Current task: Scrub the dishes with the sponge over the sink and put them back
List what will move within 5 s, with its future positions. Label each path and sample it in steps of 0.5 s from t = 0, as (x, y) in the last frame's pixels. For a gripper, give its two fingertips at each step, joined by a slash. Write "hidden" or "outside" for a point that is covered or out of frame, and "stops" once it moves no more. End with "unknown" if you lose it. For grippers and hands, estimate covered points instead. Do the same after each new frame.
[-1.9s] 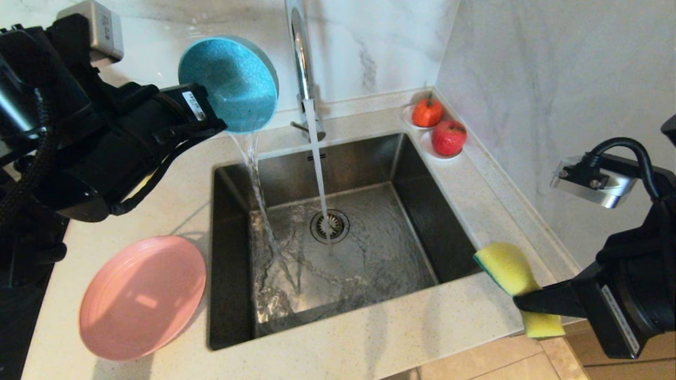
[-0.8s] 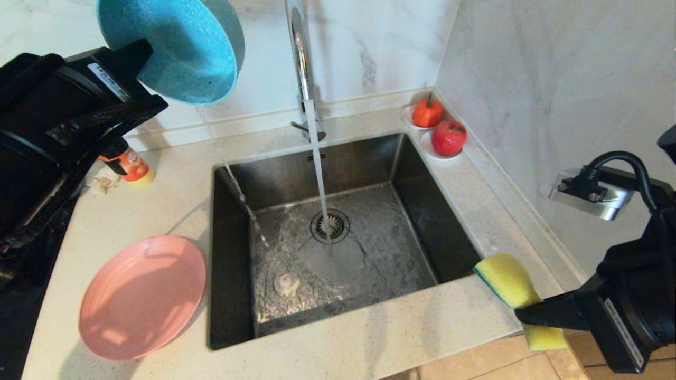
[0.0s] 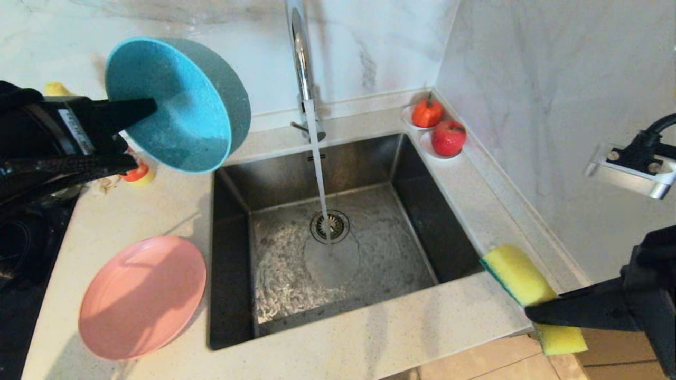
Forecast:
blue bowl: (177, 105) (229, 217) (287, 186) (328, 157) (341, 158) (339, 166) (338, 167) (339, 169) (337, 173) (331, 166) (342, 185)
yellow and green sponge: (533, 301) (544, 302) (509, 279) (453, 270) (390, 268) (362, 259) (362, 229) (362, 197) (363, 182) (368, 176) (372, 176)
robot's left gripper: (152, 104)/(154, 104) (200, 198)/(201, 199) (270, 171)/(271, 171) (296, 163)/(298, 163) (310, 163)/(311, 163) (306, 167)/(307, 167) (303, 170)/(304, 170) (305, 169)/(306, 169) (305, 173)/(306, 173) (298, 166)/(300, 166) (310, 188)/(311, 188)
robot's right gripper: (533, 318)/(533, 317) (545, 325)/(545, 324) (513, 291)/(513, 291) (450, 299)/(451, 299) (380, 303)/(382, 303) (351, 283)/(353, 283) (352, 231)/(353, 232) (354, 202)/(355, 203) (352, 192)/(353, 194) (362, 186)/(363, 187) (366, 166)/(367, 167)

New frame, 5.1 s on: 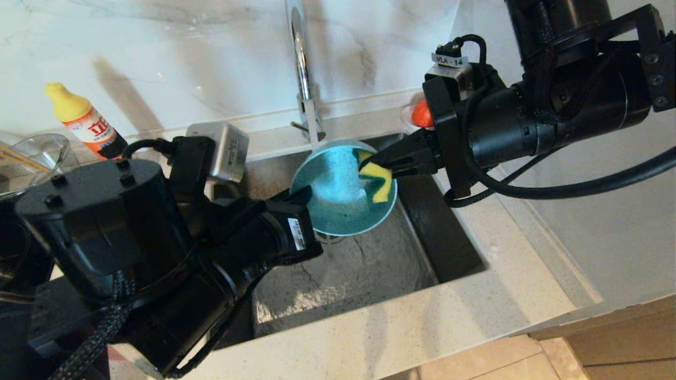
blue bowl: (343, 188) (345, 193) (346, 197) (333, 181) (329, 173) (326, 166) (326, 163) (324, 167) (325, 171) (326, 176) (329, 185)
yellow and green sponge: (373, 176) (372, 179) (372, 181) (370, 175) (357, 181) (333, 195) (322, 202) (319, 201) (332, 182) (344, 162) (350, 154)
robot's left gripper: (313, 193)/(314, 193) (322, 191)/(323, 191) (315, 183)/(316, 183) (291, 159)/(292, 159) (287, 152)/(288, 152) (284, 144)/(285, 144) (284, 143)/(285, 143) (282, 147)/(283, 147) (280, 143)/(281, 143) (275, 143)/(276, 143) (288, 158)/(289, 158)
robot's right gripper: (366, 165)/(366, 166) (348, 178)/(349, 179) (354, 180)/(355, 181) (358, 173)/(359, 175) (342, 187)/(343, 188) (319, 201)/(320, 202) (305, 216)/(306, 217) (314, 212)/(315, 213) (345, 190)/(346, 191) (358, 163)/(359, 164) (348, 154)/(349, 155)

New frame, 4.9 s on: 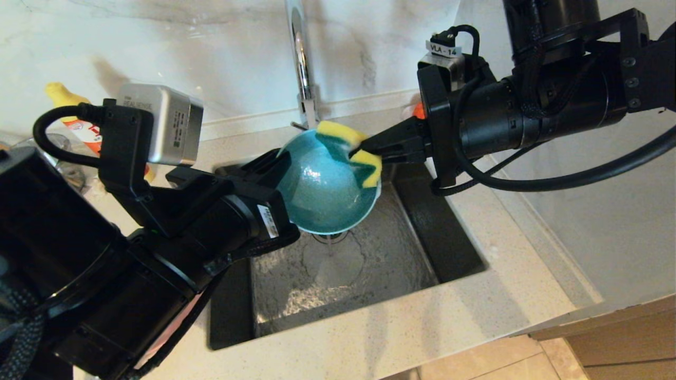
blue bowl: (327, 182) (329, 188) (322, 178) (308, 185) (310, 213) (296, 214) (290, 206) (296, 201) (300, 204) (303, 210) (300, 217)
yellow and green sponge: (351, 152) (349, 159) (361, 158) (395, 137) (449, 119) (476, 129) (482, 137) (480, 152) stops
robot's left gripper: (286, 155)/(287, 155) (290, 158)/(291, 158) (280, 151)/(281, 151) (269, 164)/(270, 164) (274, 197)/(275, 197) (267, 211)/(268, 211) (262, 201)/(263, 201) (271, 197)/(271, 197) (275, 198)/(276, 198) (280, 204)/(280, 204) (274, 209)/(275, 209)
robot's right gripper: (349, 153)/(350, 154) (344, 163)/(345, 164) (357, 165)/(358, 166) (383, 142)/(383, 144) (439, 116)/(439, 119) (472, 130)/(472, 132) (473, 142)/(473, 144) (471, 158)/(471, 159) (471, 161)/(472, 163) stops

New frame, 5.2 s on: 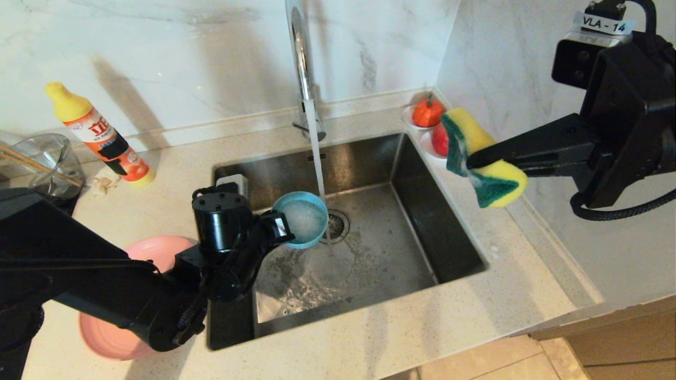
blue bowl: (299, 220) (300, 221) (304, 217) (306, 219) (307, 221) (276, 201) (256, 183) (242, 166) (230, 136) (223, 110) (218, 87)
yellow and green sponge: (483, 157) (478, 165) (470, 167) (472, 170) (473, 173) (481, 175) (485, 177) (488, 179) (482, 184) (479, 187) (476, 189)
robot's left gripper: (273, 213)/(274, 212) (275, 213)/(275, 213) (279, 212)/(280, 212) (280, 214)/(280, 214) (281, 214)/(282, 214) (249, 197)/(250, 197) (225, 180)/(226, 180) (207, 153)/(208, 153) (194, 118)/(195, 118) (175, 72)/(177, 72) (167, 49)/(168, 49)
robot's right gripper: (474, 163)/(474, 165) (471, 170)/(471, 172) (462, 174)/(462, 176) (463, 175)/(463, 177) (466, 181)/(466, 182) (476, 180)/(476, 181) (475, 185)/(475, 186) (480, 185)/(480, 187) (473, 189)/(474, 190) (474, 197)/(474, 198) (469, 196)/(470, 197)

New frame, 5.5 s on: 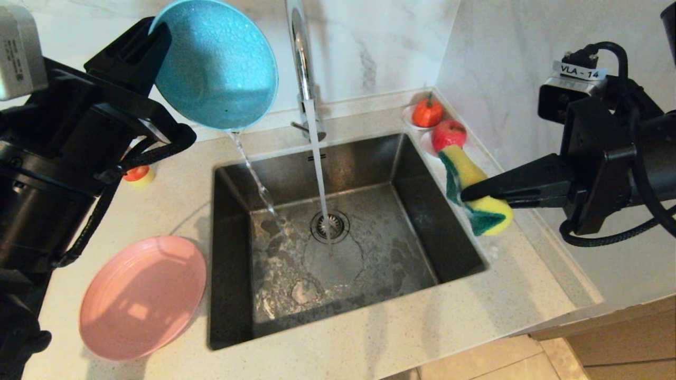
blue bowl: (213, 64) (215, 58) (214, 54) (215, 61) (221, 78) (207, 114) (125, 149) (49, 179) (17, 205) (1, 234) (1, 245)
yellow and green sponge: (474, 191) (472, 191) (474, 191) (476, 190) (477, 189) (485, 188) (511, 200) (523, 201) (513, 204) (505, 208) (502, 210)
robot's left gripper: (166, 30)/(168, 31) (166, 15)/(168, 16) (164, 8)/(166, 9) (164, 7)/(165, 8) (175, 39)/(176, 40) (170, 94)/(171, 94) (82, 139)/(83, 139) outside outside outside outside
robot's right gripper: (467, 198)/(467, 199) (465, 199)/(466, 200) (466, 198)/(466, 199) (469, 197)/(469, 198) (471, 195)/(471, 196) (479, 194)/(479, 196) (503, 212)/(504, 213) (519, 208)/(519, 209) (507, 212)/(508, 213) (500, 216)/(500, 217) (498, 218)/(498, 219)

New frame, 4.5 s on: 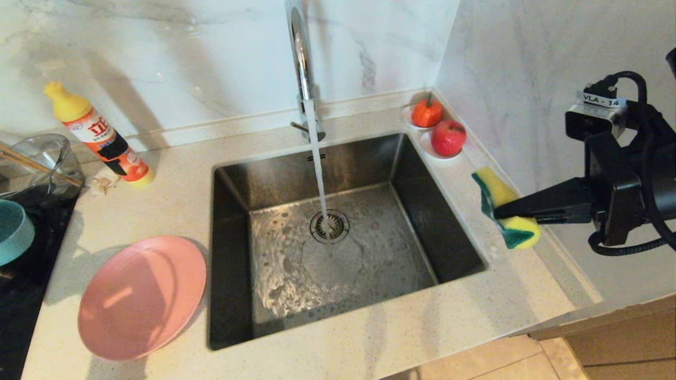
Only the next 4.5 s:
blue bowl: (1, 233) (1, 244) (0, 255) (0, 263) stops
yellow and green sponge: (505, 208) (503, 210) (500, 213) (499, 216) (501, 219) (501, 219) (501, 219) (501, 222) (499, 226) (496, 229)
robot's left gripper: outside outside outside outside outside outside outside (80, 229)/(81, 229) (75, 258)/(101, 247) (78, 280)/(121, 262)
robot's right gripper: (500, 216)/(500, 217) (498, 218)/(499, 219) (496, 221)/(496, 222) (494, 223)/(495, 224) (495, 228)/(496, 229) (497, 229)/(498, 230) (498, 228)/(498, 229) (497, 230)/(497, 231) (495, 233)/(495, 234) (493, 238)/(493, 239)

